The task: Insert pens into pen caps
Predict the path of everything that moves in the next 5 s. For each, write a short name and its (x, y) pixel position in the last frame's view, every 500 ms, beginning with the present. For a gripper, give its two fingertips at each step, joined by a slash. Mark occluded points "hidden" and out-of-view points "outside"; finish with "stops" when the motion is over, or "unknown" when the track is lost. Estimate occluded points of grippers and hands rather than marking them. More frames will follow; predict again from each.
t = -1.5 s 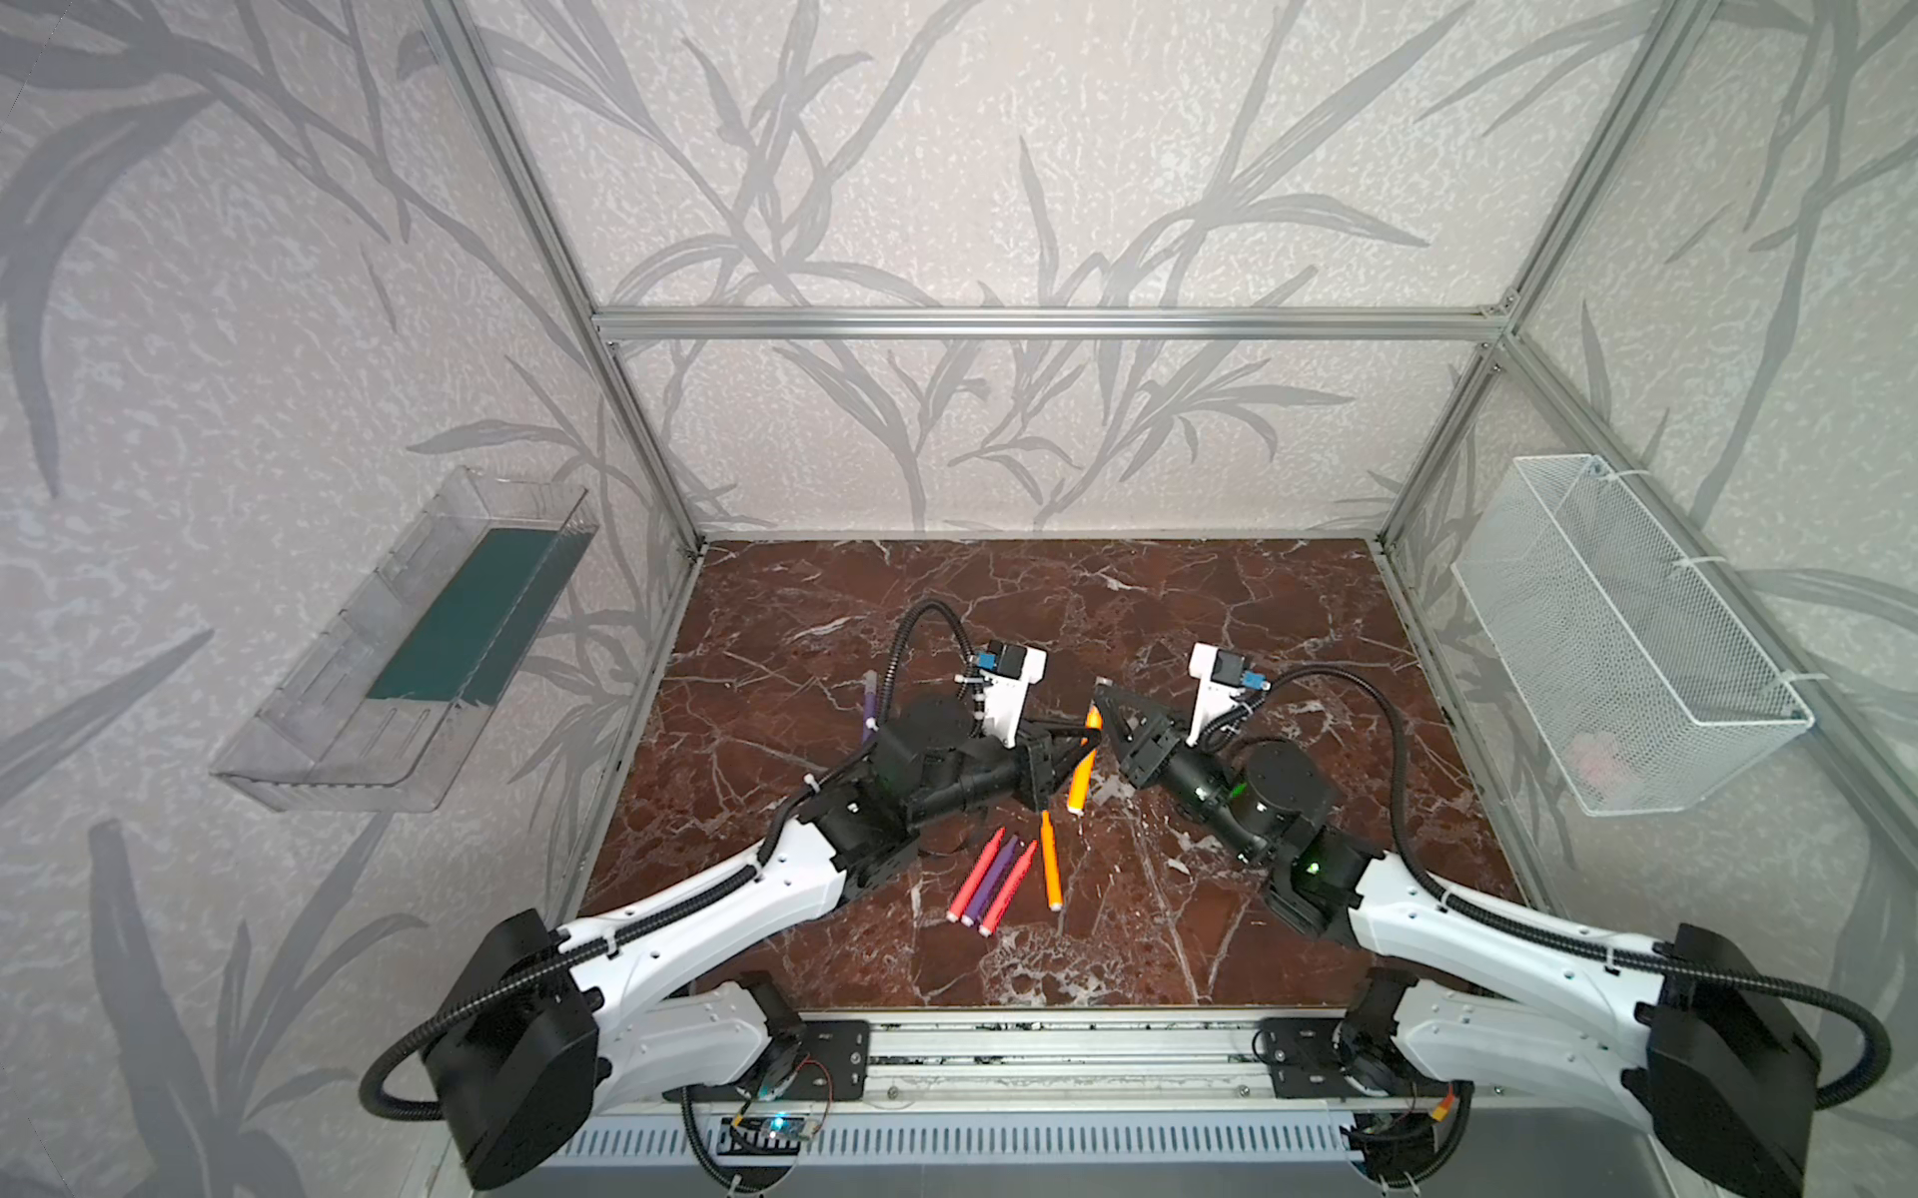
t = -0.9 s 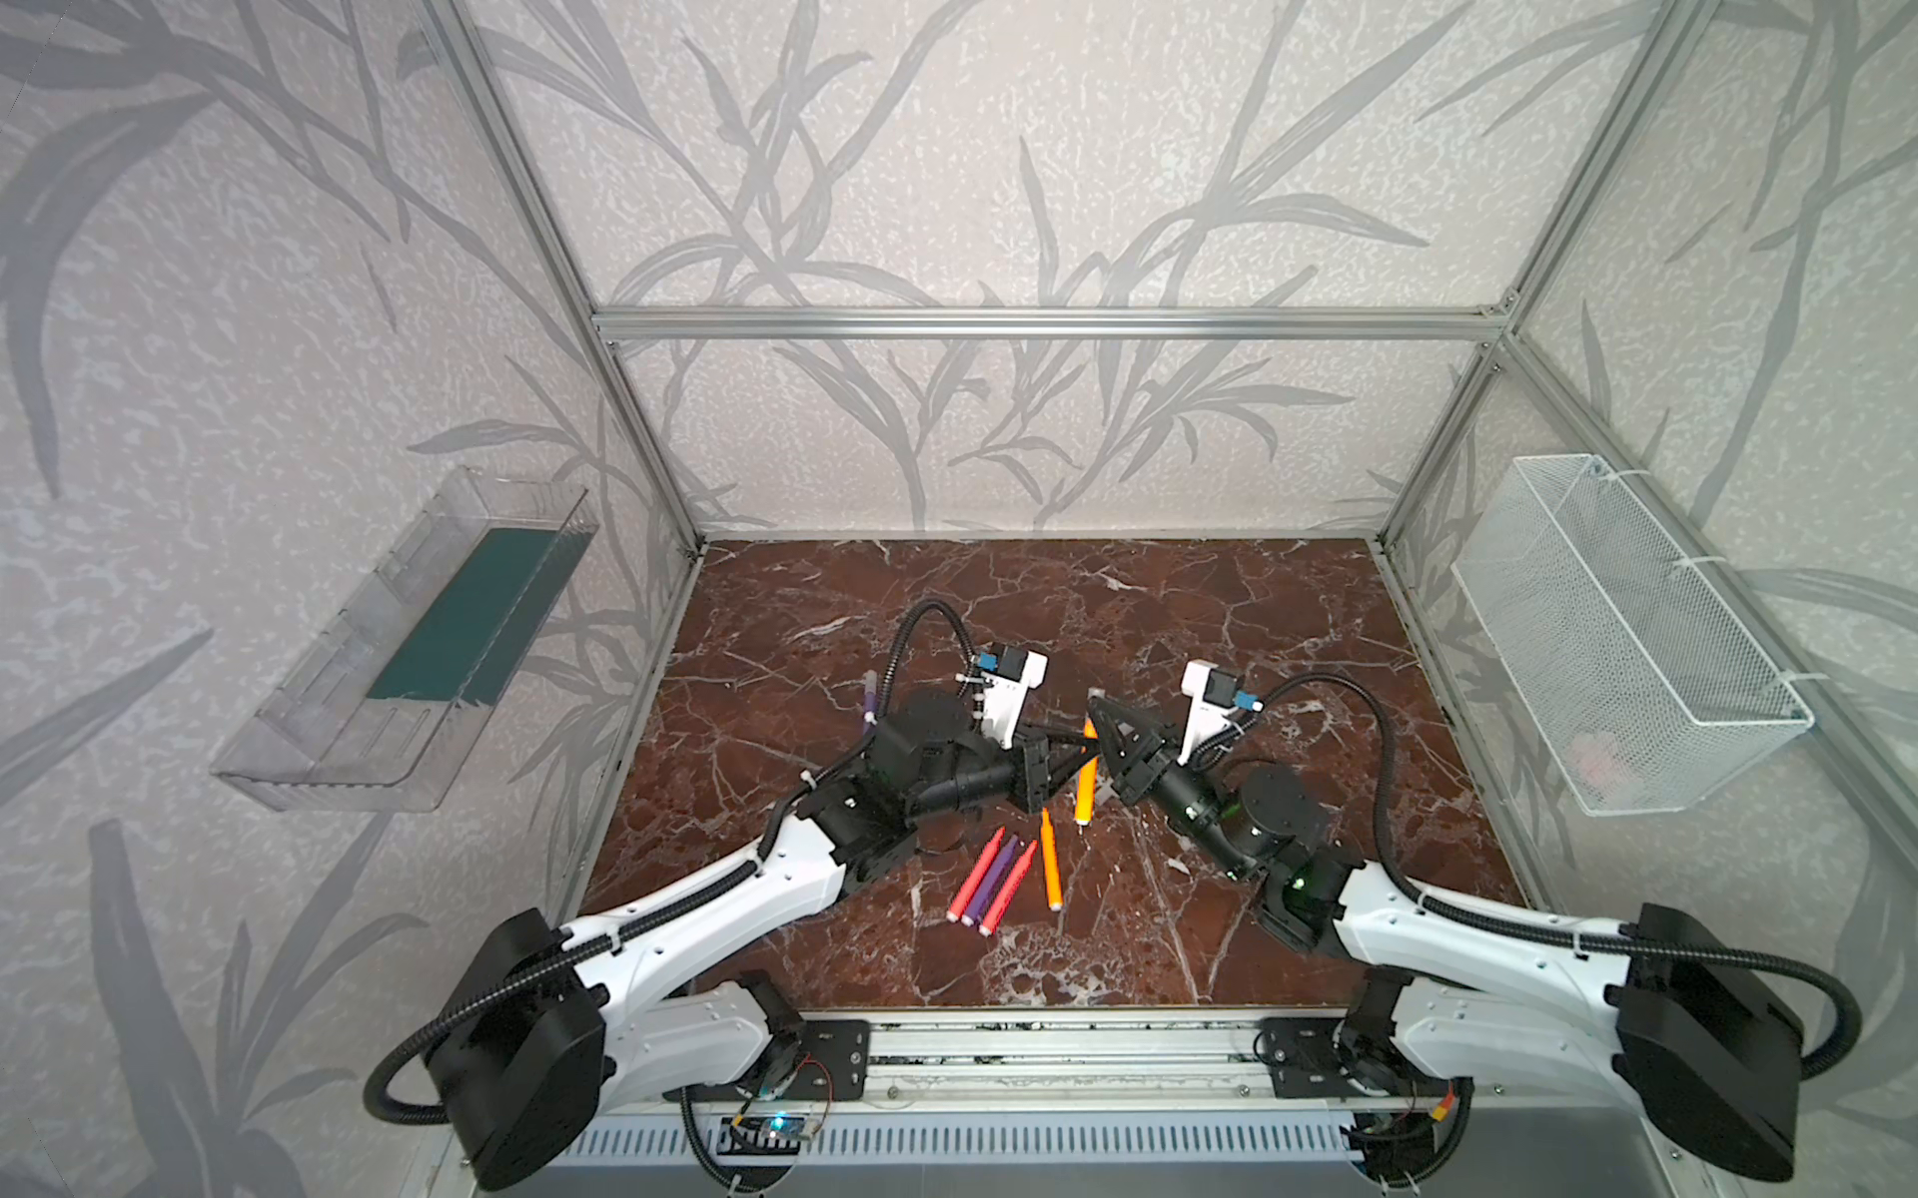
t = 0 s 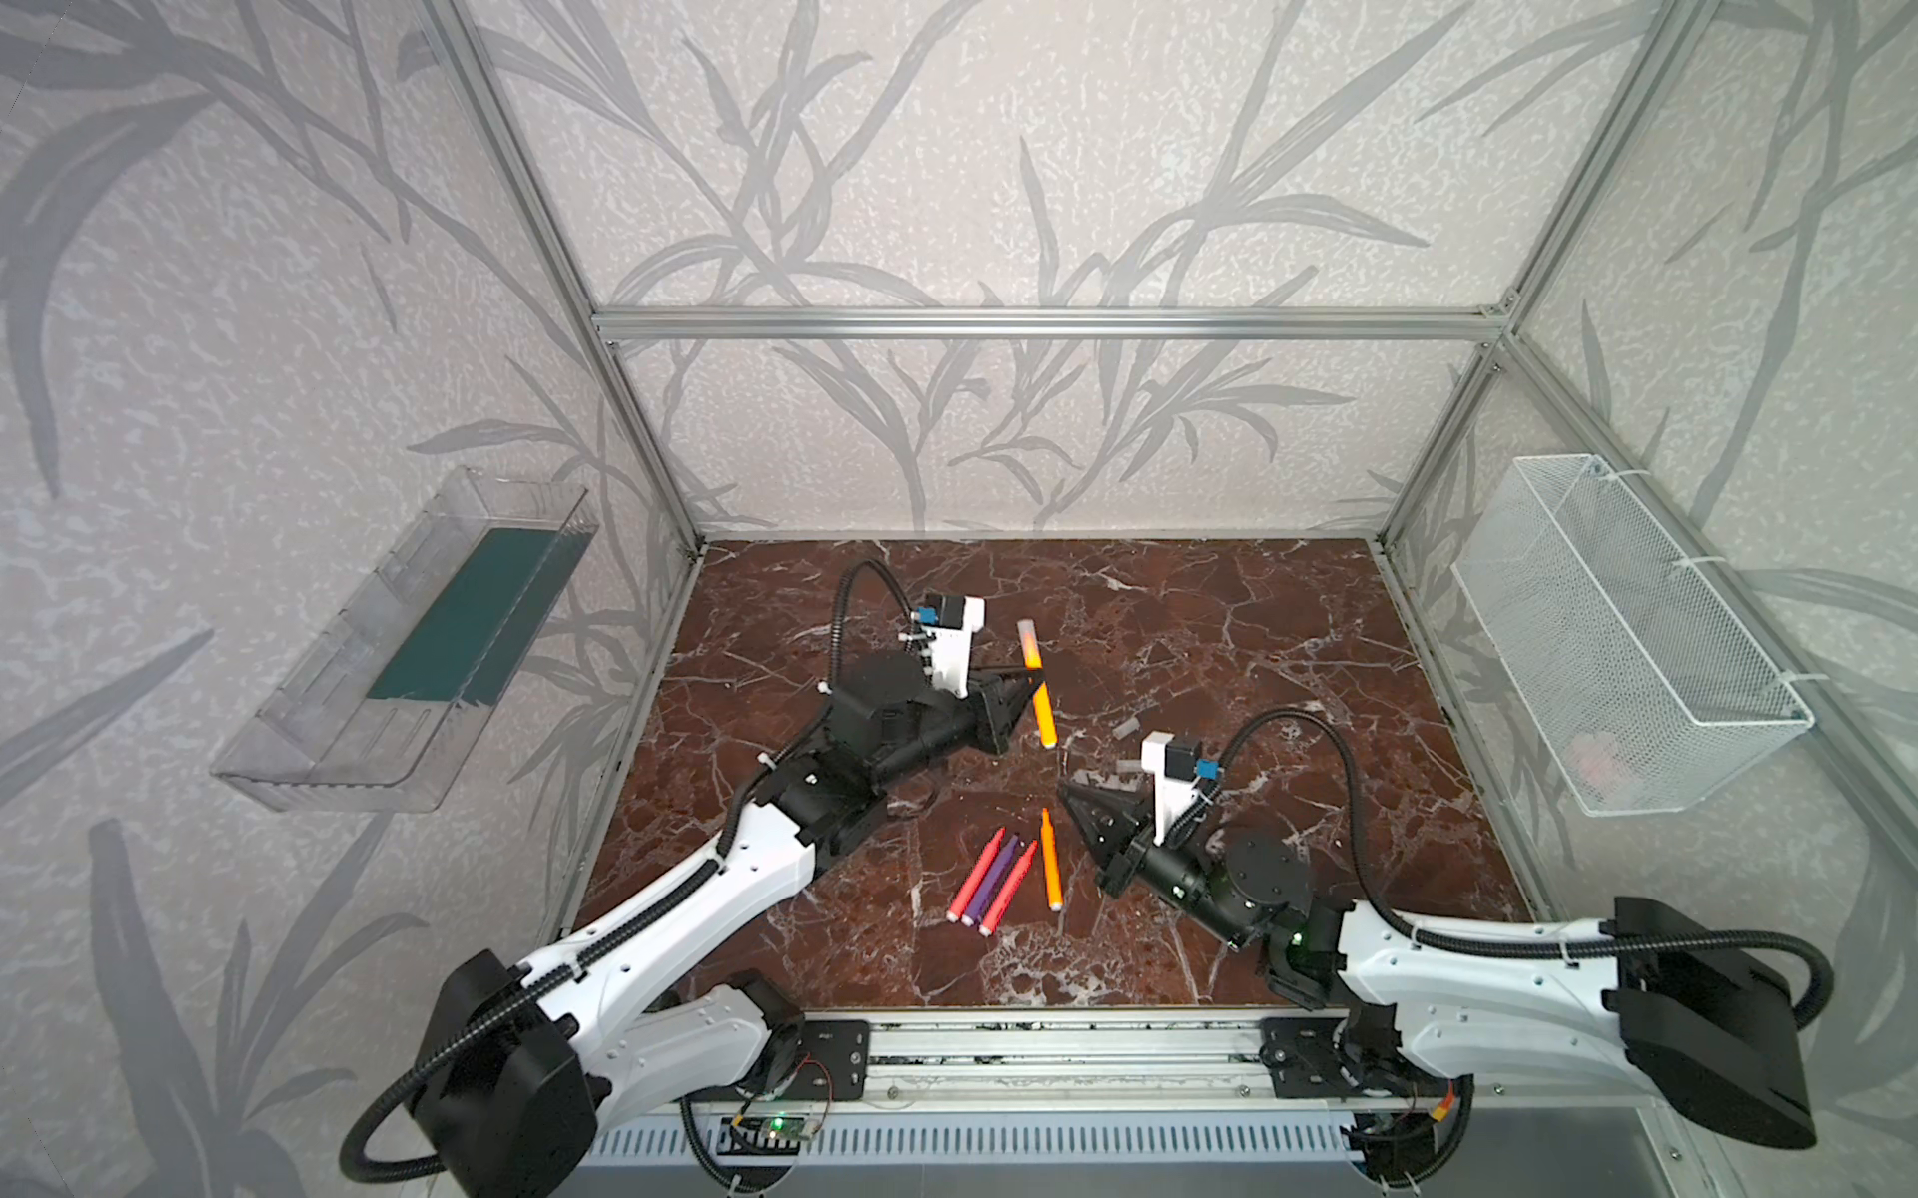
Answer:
orange pen: (1037, 689) (987, 706) (937, 724) (915, 733) stops
clear pen cap: (1025, 635) hidden hidden hidden hidden hidden (920, 704) stops
left gripper: (1043, 677)/(1037, 692) (989, 702)/(994, 712) (936, 727)/(952, 732) (912, 735)/(937, 738) (908, 732)/(942, 735) (937, 752)/(962, 763) (1016, 806)/(1007, 836) (986, 857)/(1001, 875) (968, 875)/(992, 887) stops
right gripper: (1058, 797)/(1076, 785) (1063, 792)/(1080, 780) (1068, 787)/(1083, 775) (1076, 780)/(1089, 767) (1085, 772)/(1096, 757) (1097, 772)/(1105, 755) (1112, 785)/(1118, 764) (1100, 779)/(1112, 758) stops

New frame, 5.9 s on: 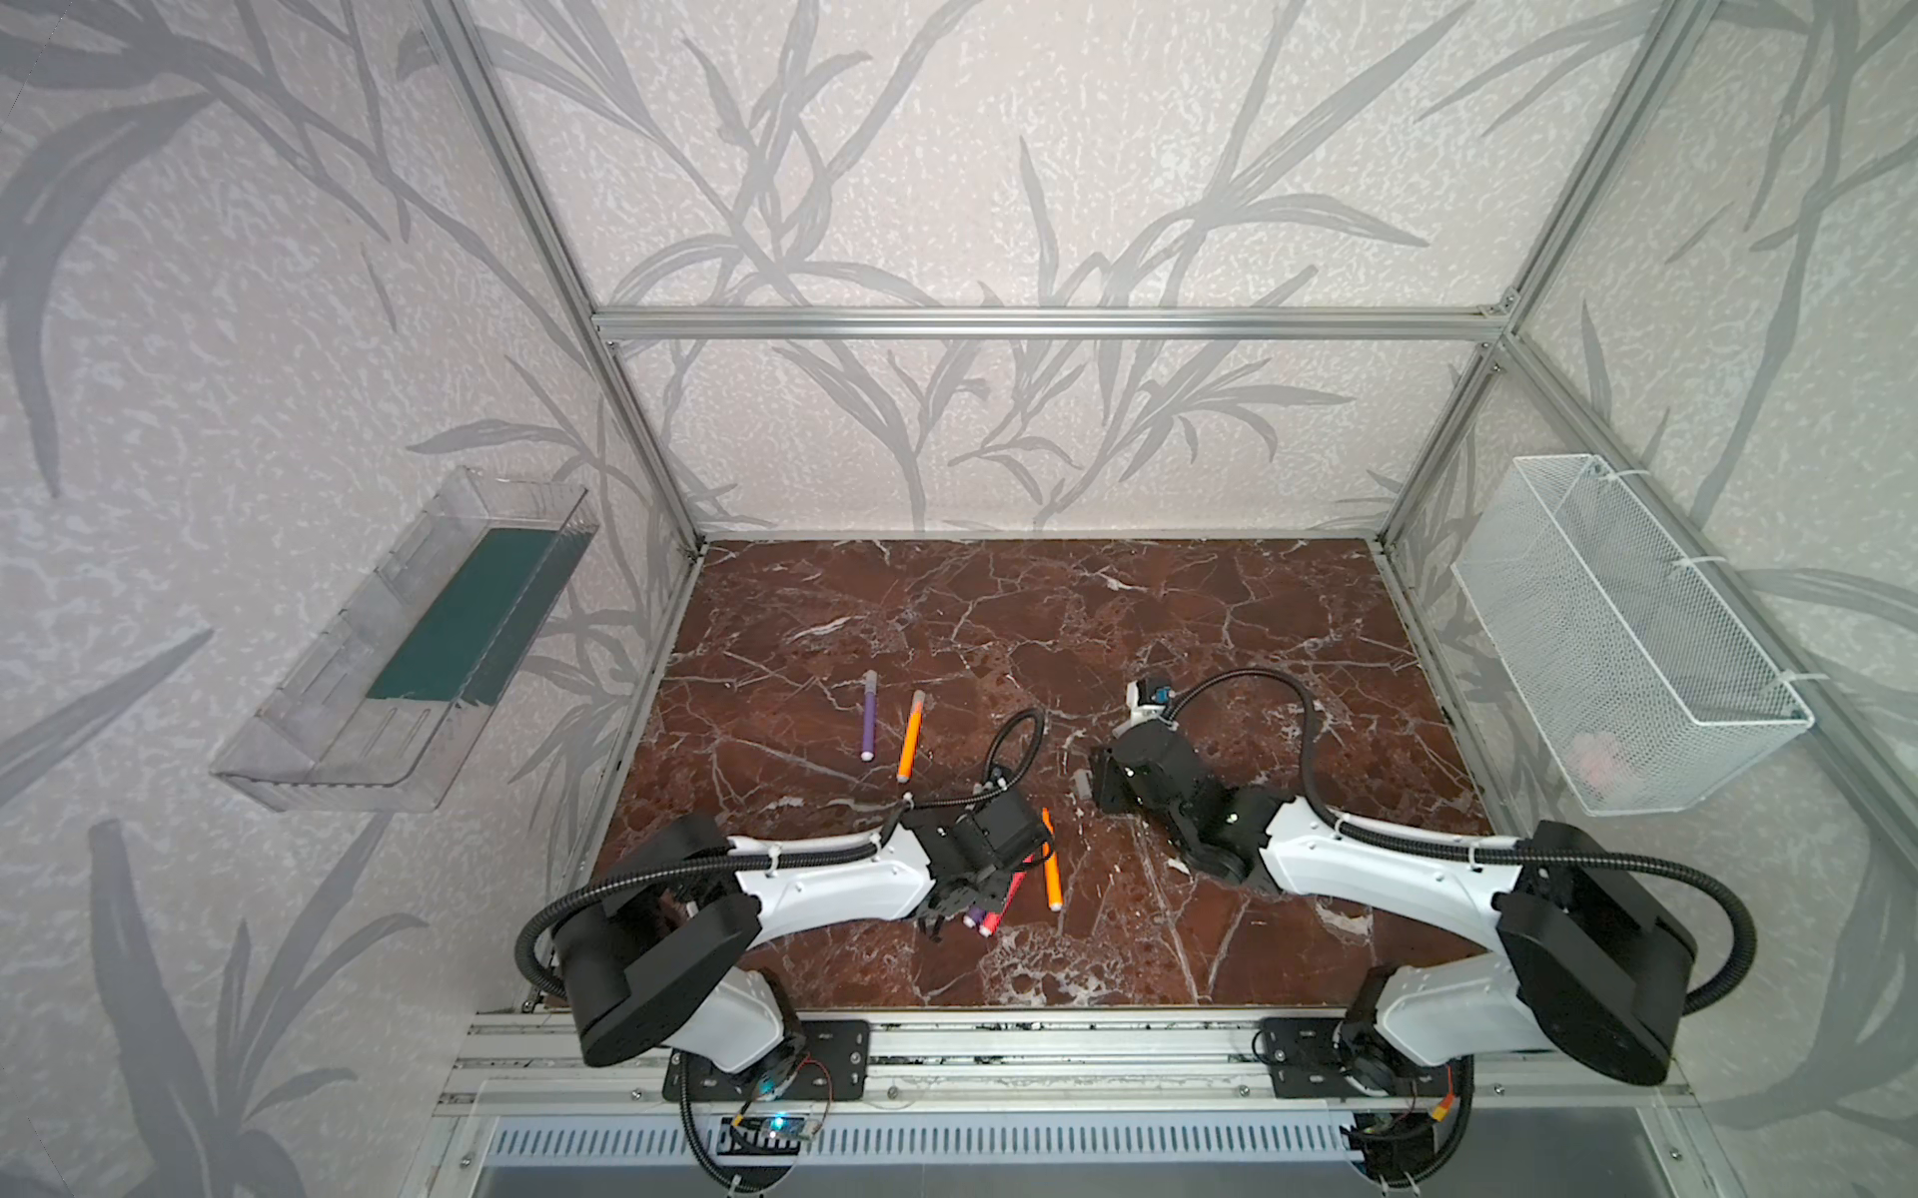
pink pen: hidden hidden (980, 875) hidden (932, 848) (932, 848) (932, 848) (932, 848) (932, 848) (941, 850) (966, 859)
left gripper: (965, 881)/(989, 893) (968, 881)/(992, 892) (969, 879)/(987, 888) (949, 870)/(967, 876) (923, 863)/(941, 866) (923, 863)/(941, 866) (923, 863)/(941, 866) (923, 863)/(941, 866) (923, 863)/(941, 866) (934, 861)/(950, 866) (966, 857)/(975, 868)
right gripper: (1091, 773)/(1103, 752) (1091, 773)/(1103, 752) (1085, 774)/(1098, 755) (1050, 785)/(1069, 775) (1059, 806)/(1083, 794) (1065, 802)/(1089, 790) (1068, 800)/(1090, 789) (1070, 800)/(1088, 791) (1070, 800)/(1085, 791) (1070, 793)/(1082, 784) (1070, 771)/(1082, 762)

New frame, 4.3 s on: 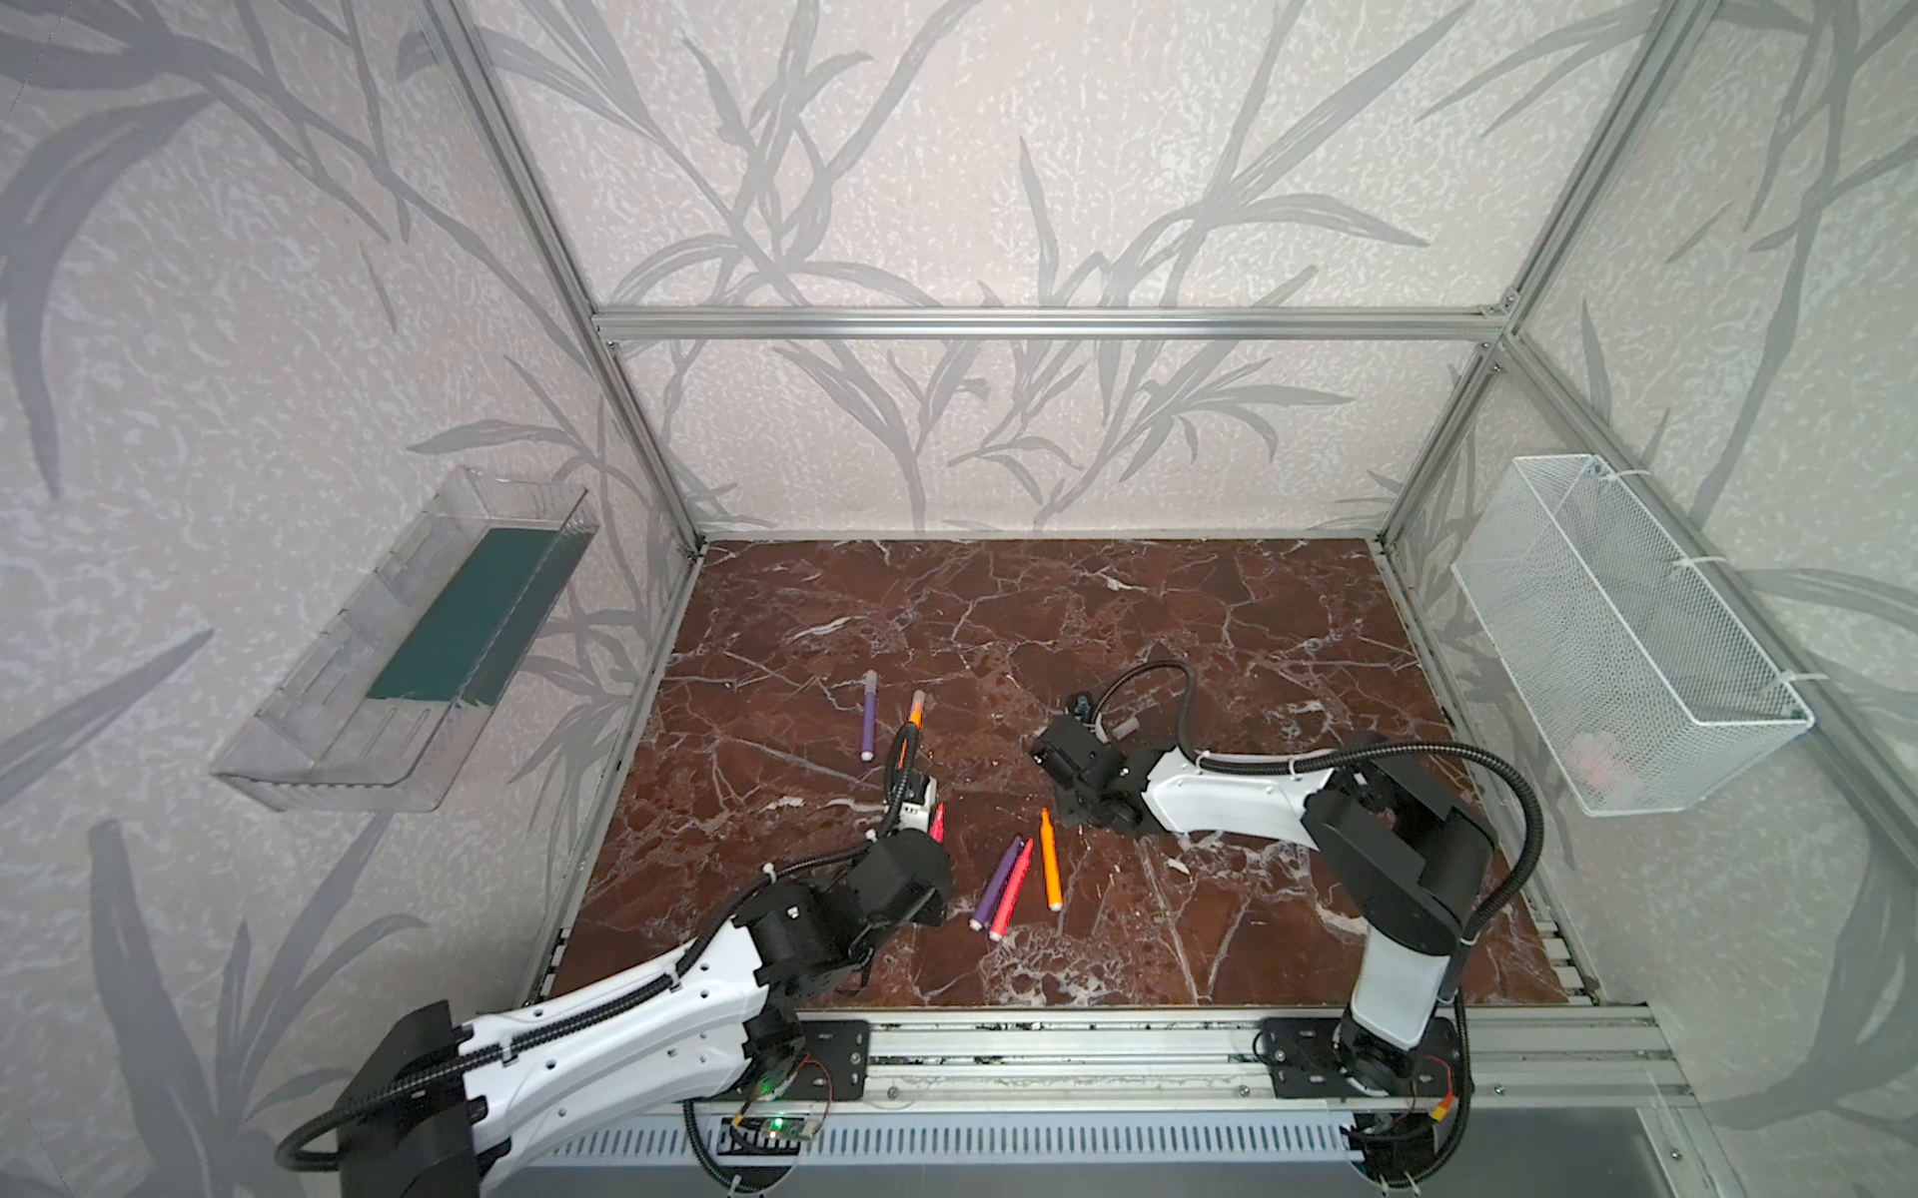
pink pen: (932, 848) (958, 856) (995, 849) (1030, 831) (1043, 816) (1043, 808) (1045, 806) (1044, 804) (1041, 805) (1038, 807) (1012, 724)
clear pen cap: hidden hidden hidden (1066, 725) (1056, 733) (1057, 736) (1056, 734) (1053, 738) (1049, 747) (1045, 757) (1006, 674)
left gripper: (923, 863)/(941, 866) (955, 858)/(967, 868) (999, 843)/(1002, 857) (1039, 820)/(1036, 835) (1052, 801)/(1049, 816) (1053, 793)/(1049, 808) (1057, 791)/(1051, 806) (1054, 787)/(1050, 802) (1050, 786)/(1047, 801) (1047, 787)/(1044, 802) (1017, 713)/(1015, 728)
right gripper: (1070, 800)/(1082, 791) (1070, 778)/(1082, 769) (1068, 747)/(1079, 737) (1060, 727)/(1069, 715) (1050, 733)/(1059, 721) (1051, 736)/(1060, 724) (1050, 734)/(1059, 722) (1047, 736)/(1056, 724) (1044, 742)/(1054, 730) (1041, 749)/(1052, 737) (1038, 817)/(1053, 802)

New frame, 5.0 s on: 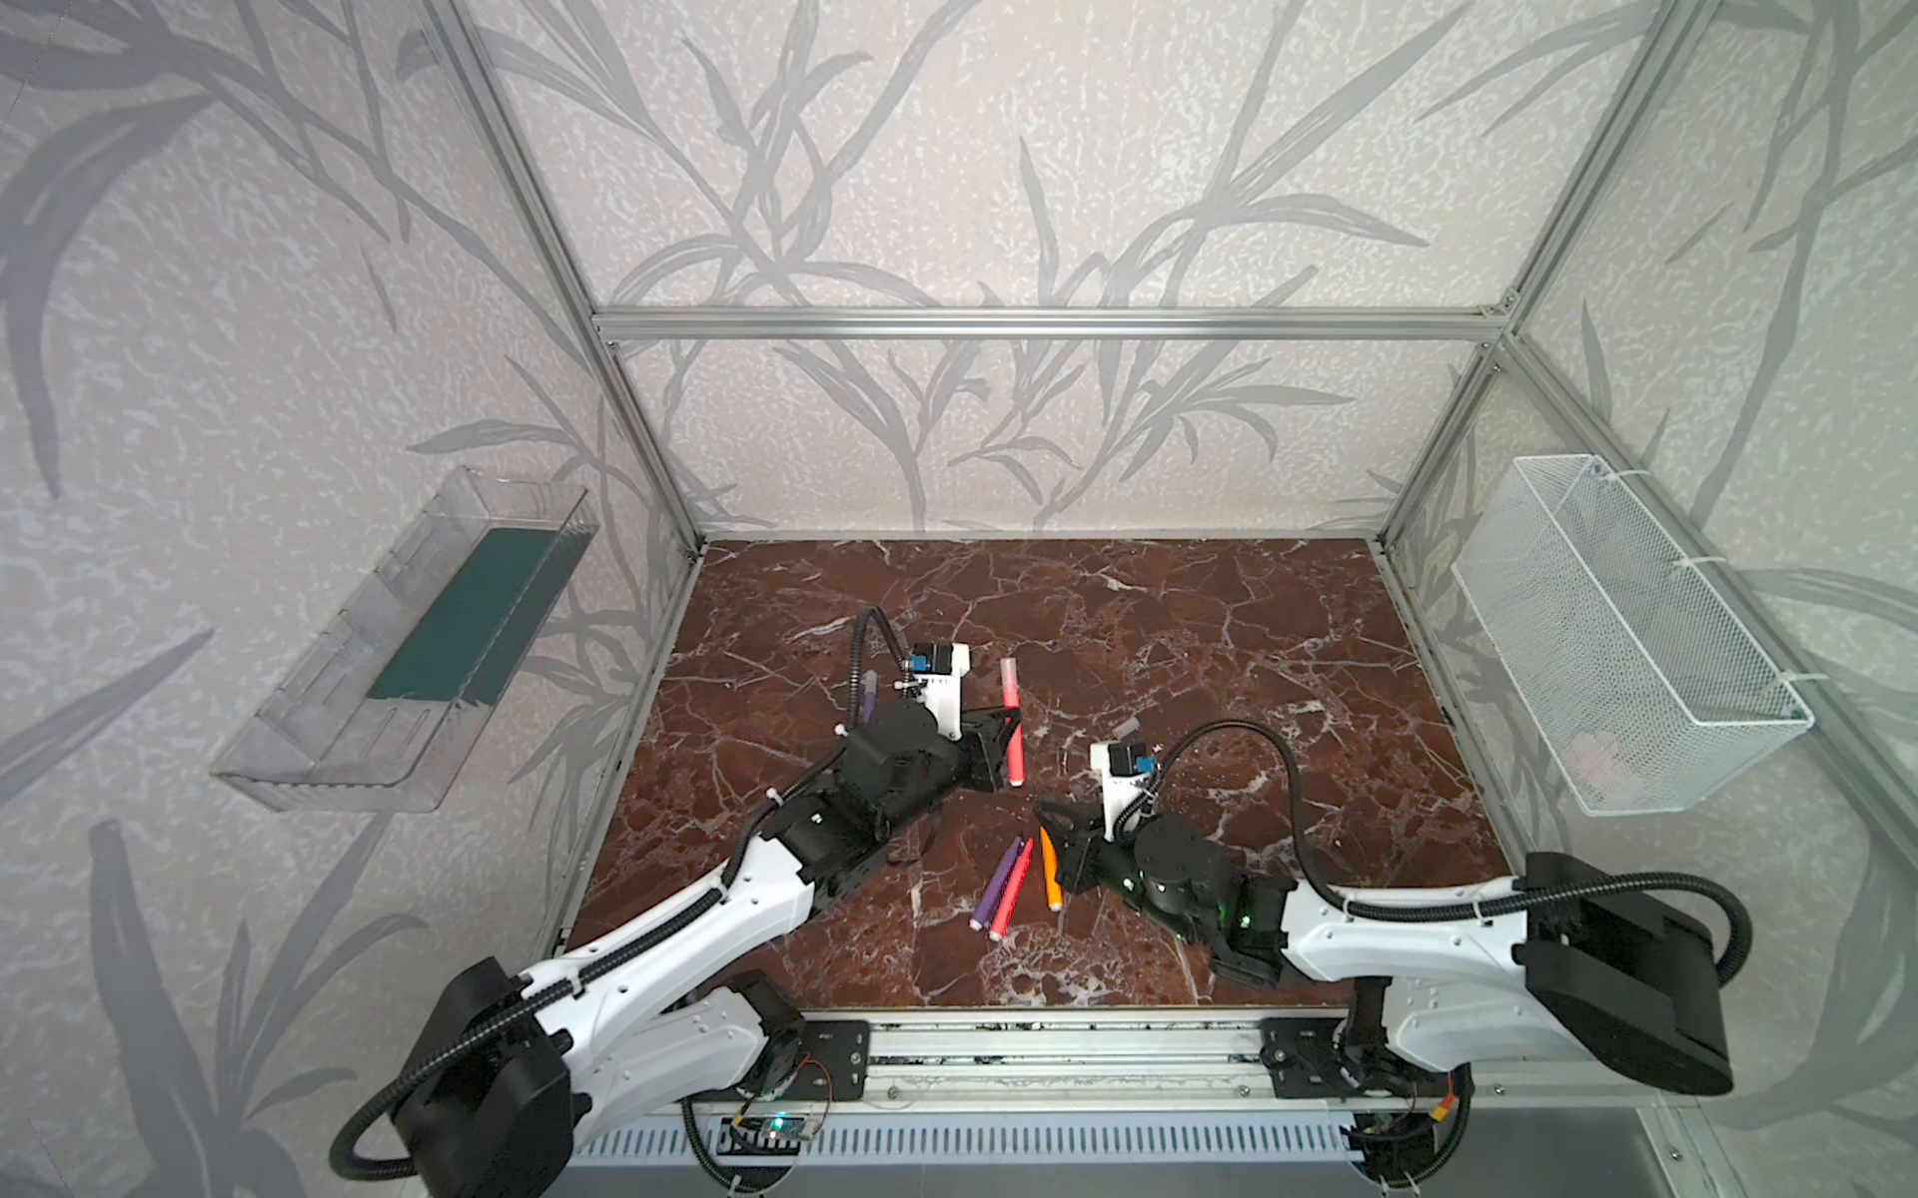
pink pen: (1013, 725) (995, 719) (960, 744) (950, 761) stops
clear pen cap: (1007, 674) (991, 674) hidden hidden hidden hidden (956, 722) stops
left gripper: (1019, 713)/(1016, 728) (992, 719)/(1002, 728) (956, 748)/(973, 752) (944, 764)/(963, 767) (943, 757)/(974, 759) (952, 764)/(997, 767) (985, 827)/(1012, 838) (990, 881)/(1015, 893) stops
right gripper: (1037, 818)/(1052, 803) (1053, 807)/(1070, 795) (1069, 803)/(1087, 789) (1073, 802)/(1091, 788) (1076, 796)/(1093, 784) (1090, 786)/(1104, 773) (1113, 781)/(1126, 765) (1125, 778)/(1137, 760) stops

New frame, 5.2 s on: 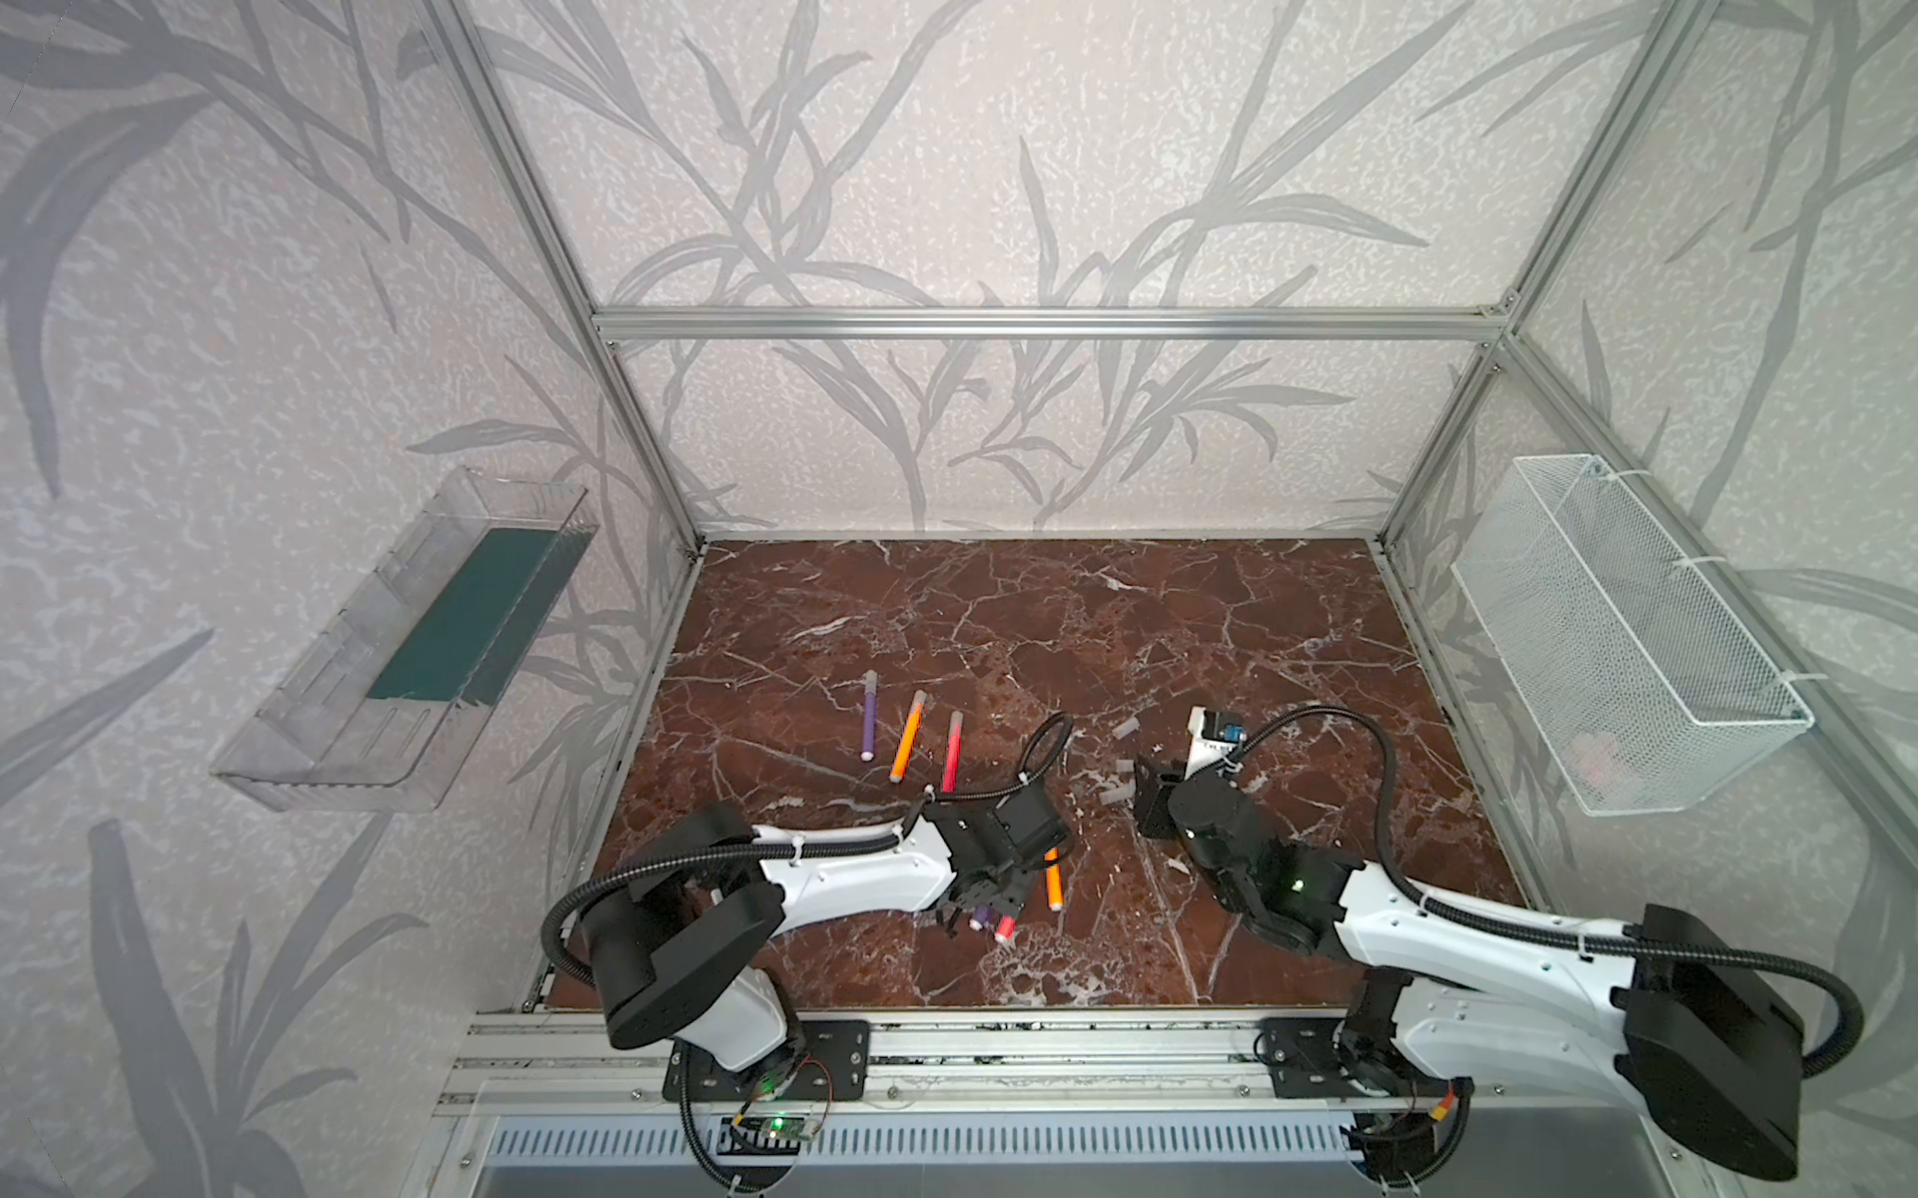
left gripper: (983, 890)/(1007, 898) (983, 888)/(1005, 897) (983, 887)/(1004, 895) (986, 887)/(1004, 893) (976, 869)/(993, 875) (964, 854)/(982, 860) stops
right gripper: (1130, 776)/(1142, 758) (1131, 776)/(1143, 758) (1133, 776)/(1145, 758) (1133, 776)/(1145, 758) (1115, 800)/(1127, 780) (1103, 820)/(1116, 799) (1100, 823)/(1116, 803) (1088, 818)/(1108, 801) (1075, 809)/(1099, 794) stops

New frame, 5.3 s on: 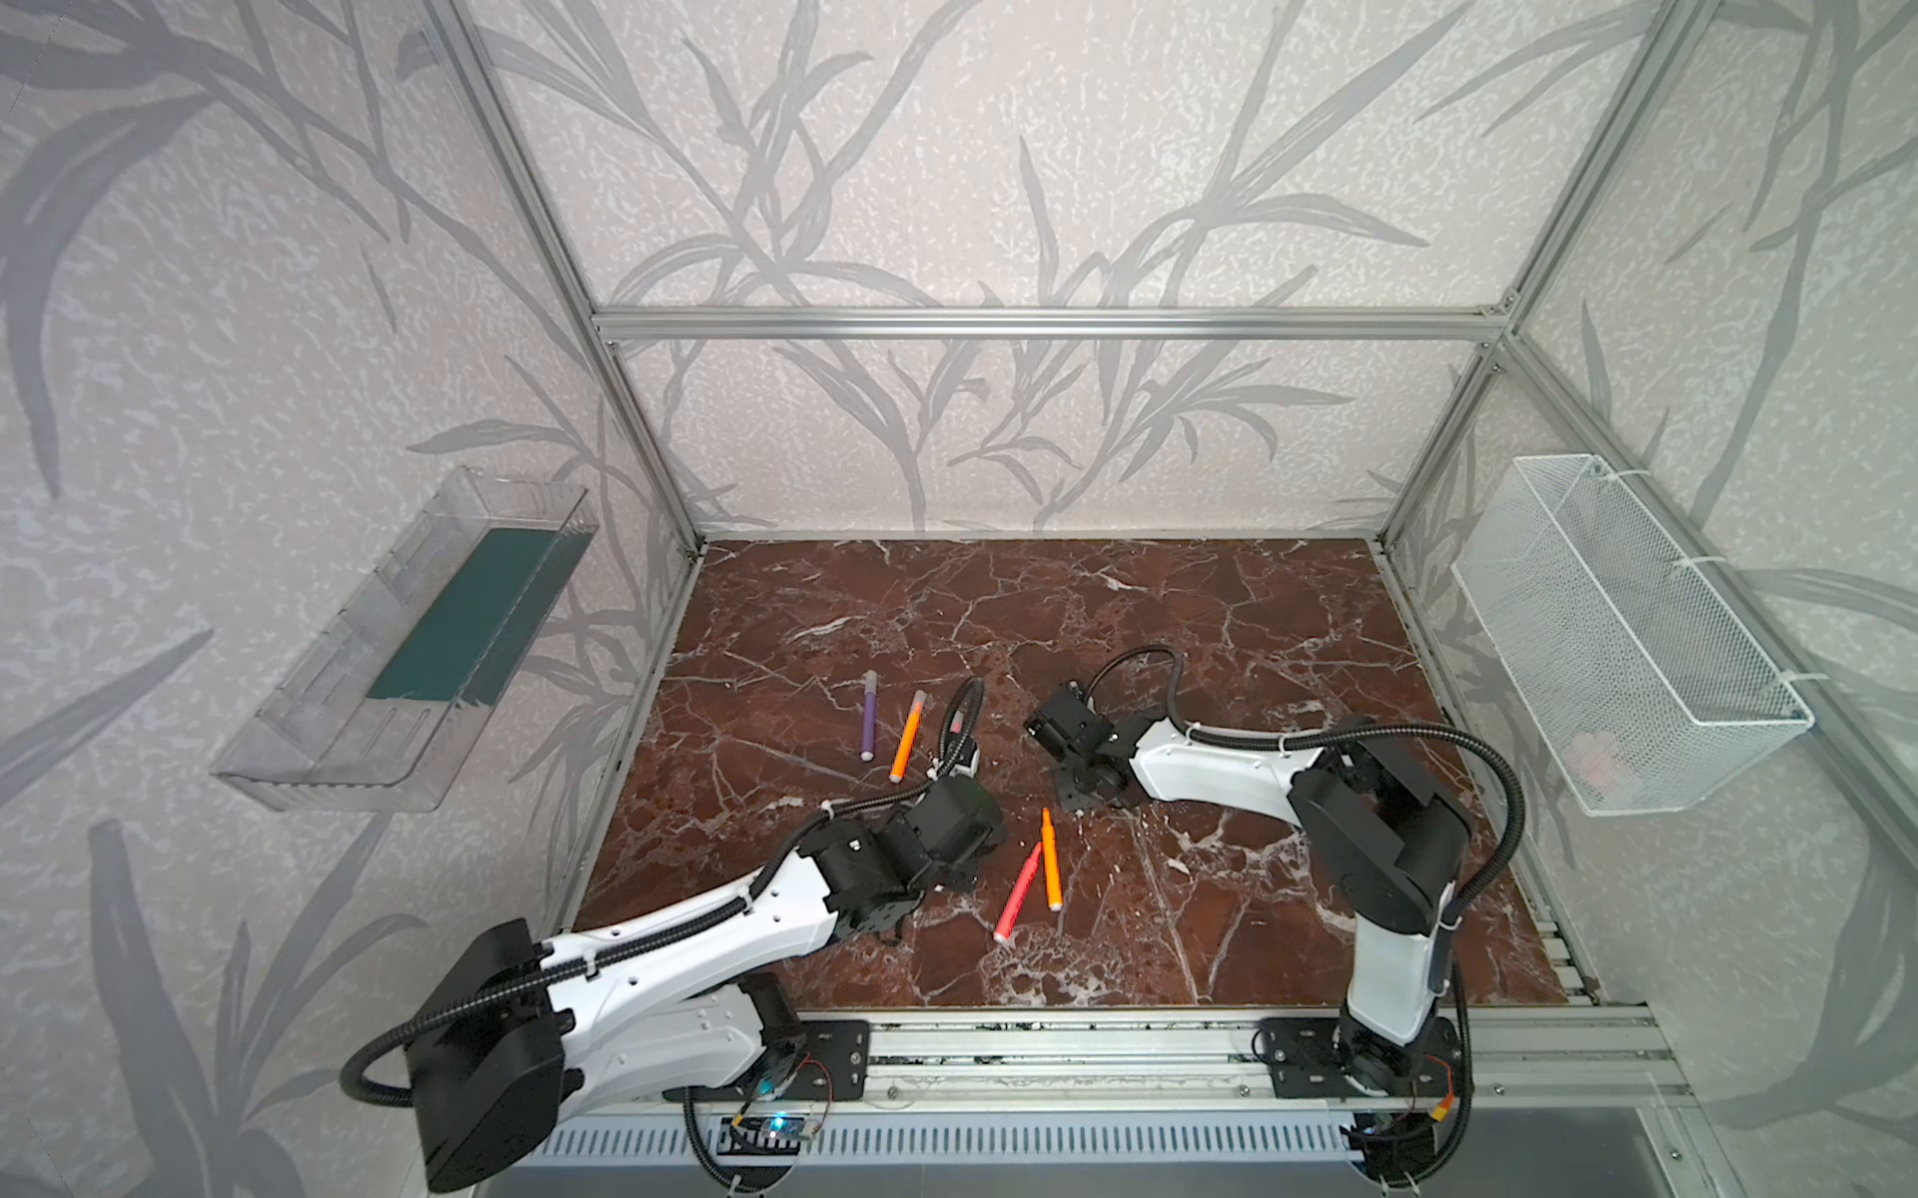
clear pen cap: hidden hidden hidden hidden hidden hidden (1061, 718) (1046, 730) (1034, 741) stops
left gripper: (956, 848)/(974, 854) (956, 848)/(974, 854) (956, 848)/(974, 854) (961, 846)/(977, 852) (985, 837)/(994, 846) (1009, 828)/(1011, 840) (1028, 820)/(1025, 835) (1028, 817)/(1025, 832) (1027, 813)/(1024, 828) stops
right gripper: (1085, 797)/(1103, 785) (1086, 796)/(1102, 785) (1087, 795)/(1101, 785) (1086, 788)/(1097, 779) (1075, 763)/(1085, 752) (1064, 737)/(1073, 725) (1052, 718)/(1061, 706) (1037, 730)/(1046, 718) (1025, 741)/(1034, 729) stops

